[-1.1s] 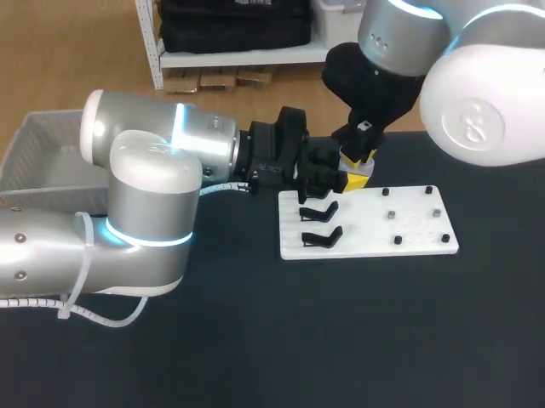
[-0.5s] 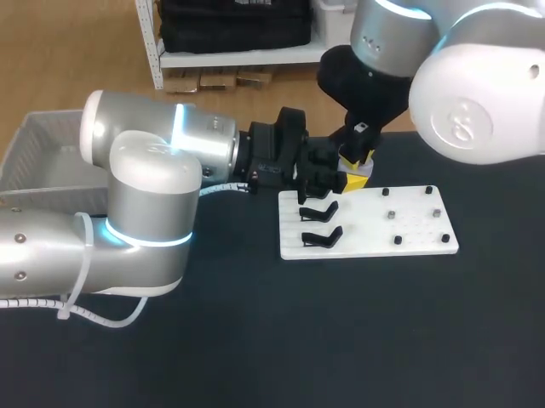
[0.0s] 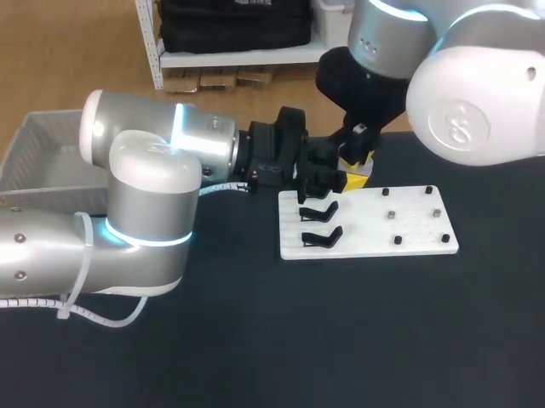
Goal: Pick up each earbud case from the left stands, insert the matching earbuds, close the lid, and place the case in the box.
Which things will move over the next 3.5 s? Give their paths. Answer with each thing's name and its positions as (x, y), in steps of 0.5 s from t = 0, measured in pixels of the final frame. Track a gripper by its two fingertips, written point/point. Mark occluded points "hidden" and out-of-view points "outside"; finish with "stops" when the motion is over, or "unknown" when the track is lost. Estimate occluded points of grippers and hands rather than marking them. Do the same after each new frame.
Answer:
lavender earbud case: (356, 164) (356, 164) (356, 164) (356, 165) (357, 167) (328, 139) (212, 110) (132, 131)
robot's left gripper: (362, 168)/(364, 180) (362, 169)/(364, 180) (362, 169)/(364, 180) (362, 169)/(364, 180) (363, 169)/(364, 180) (335, 141)/(337, 153) (219, 110)/(223, 121) (115, 125)/(119, 135)
robot's right gripper: (353, 168)/(360, 163) (353, 166)/(367, 156) (354, 128)/(370, 120) (350, 141)/(366, 134) (357, 149)/(373, 143) (354, 127)/(390, 124) (369, 156)/(421, 170) (372, 178)/(424, 199)

